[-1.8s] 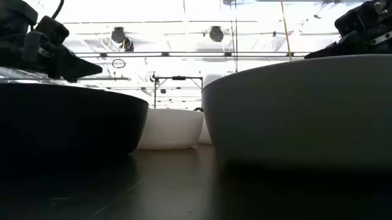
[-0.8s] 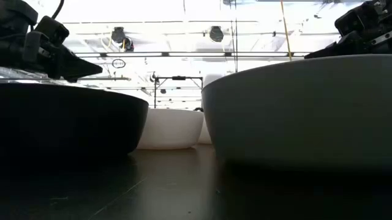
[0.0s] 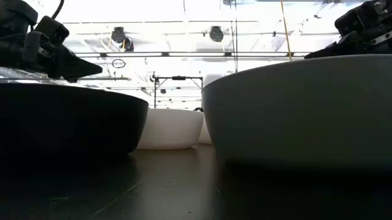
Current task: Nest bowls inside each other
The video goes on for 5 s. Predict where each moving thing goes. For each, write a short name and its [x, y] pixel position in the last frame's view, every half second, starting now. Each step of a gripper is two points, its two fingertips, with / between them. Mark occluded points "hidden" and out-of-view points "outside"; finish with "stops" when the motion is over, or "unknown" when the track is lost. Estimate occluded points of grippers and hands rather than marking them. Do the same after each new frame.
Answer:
left gripper: [102, 68]/[102, 71] [102, 68]/[102, 71] [102, 68]/[102, 71] [102, 68]/[102, 71] [103, 63]/[103, 65] [104, 58]/[104, 61] [103, 50]/[104, 54] [102, 38]/[105, 44] [102, 18]/[105, 32] [103, 7]/[104, 15] [101, 14]/[104, 24]
right gripper: [304, 57]/[305, 60] [304, 57]/[305, 60] [304, 57]/[305, 60] [304, 57]/[305, 60] [304, 50]/[304, 53] [305, 26]/[305, 29] [303, 22]/[300, 28] [297, 38]/[292, 47] [276, 37]/[275, 49] [264, 45]/[267, 54] [261, 50]/[265, 58]

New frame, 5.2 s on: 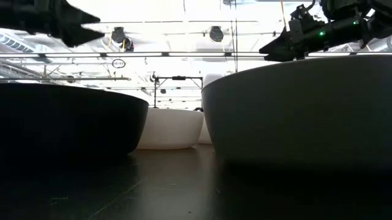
left gripper: [100, 20]/[104, 35] [97, 39]/[97, 52] [98, 42]/[98, 55] [98, 44]/[99, 58] [98, 47]/[100, 61] [97, 46]/[101, 60] [97, 48]/[101, 60] [97, 50]/[101, 62] stops
right gripper: [259, 51]/[264, 58] [260, 48]/[262, 57] [255, 58]/[258, 66] [251, 69]/[254, 76] [247, 79]/[250, 86] [244, 91]/[248, 95] [246, 93]/[249, 97] [236, 102]/[241, 105] [238, 112]/[243, 114] [239, 114]/[244, 116] [239, 116]/[244, 117]

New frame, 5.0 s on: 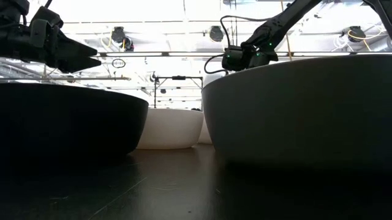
small white bowl: [223, 129] [223, 129] [223, 129] [223, 129] [223, 129] [226, 126] [223, 116] [221, 94] [234, 85] [228, 66] [234, 24]
right gripper: [239, 116]/[244, 117] [239, 116]/[244, 117] [239, 114]/[244, 116] [239, 114]/[243, 116] [241, 116]/[243, 117] [242, 116]/[244, 116] [238, 105]/[240, 106] [234, 84]/[236, 84] [244, 76]/[246, 76] [237, 58]/[239, 59] [241, 13]/[243, 14]

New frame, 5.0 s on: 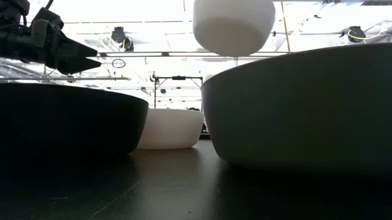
small white bowl: [234, 24] [239, 12] [245, 24] [258, 60] [259, 64] [255, 64] [261, 70] [265, 82] hidden hidden hidden
right gripper: [241, 13]/[243, 14] [246, 2]/[248, 2] [252, 14]/[254, 15] [260, 51]/[262, 51] [259, 56]/[261, 56] [258, 54]/[260, 55] [264, 61]/[266, 62] [268, 74]/[270, 75] [269, 87]/[271, 88] [268, 94]/[270, 94] [268, 98]/[270, 99]

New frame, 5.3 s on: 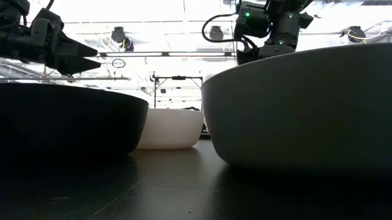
right gripper: [268, 101]/[270, 101] [265, 100]/[269, 101] [262, 101]/[267, 103] [259, 98]/[265, 100] [253, 59]/[254, 65] [251, 25]/[250, 33] [271, 22]/[271, 24] [286, 40]/[287, 43] [292, 42]/[293, 45] [293, 42]/[294, 45] [290, 47]/[291, 50]

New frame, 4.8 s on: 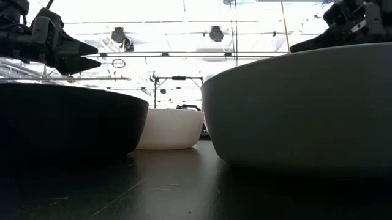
left gripper: [97, 50]/[100, 64] [99, 53]/[100, 66] [107, 57]/[98, 68] [124, 94]/[103, 97] [117, 98]/[106, 100] [99, 108]/[96, 110] [96, 117]/[94, 118] [98, 126]/[97, 125] [102, 125]/[100, 125] [105, 121]/[104, 121] [113, 106]/[111, 107]
right gripper: [290, 47]/[291, 50] [290, 46]/[291, 50] [290, 49]/[291, 52] [291, 50]/[292, 53] [297, 54]/[297, 57] [299, 57]/[300, 60] stops

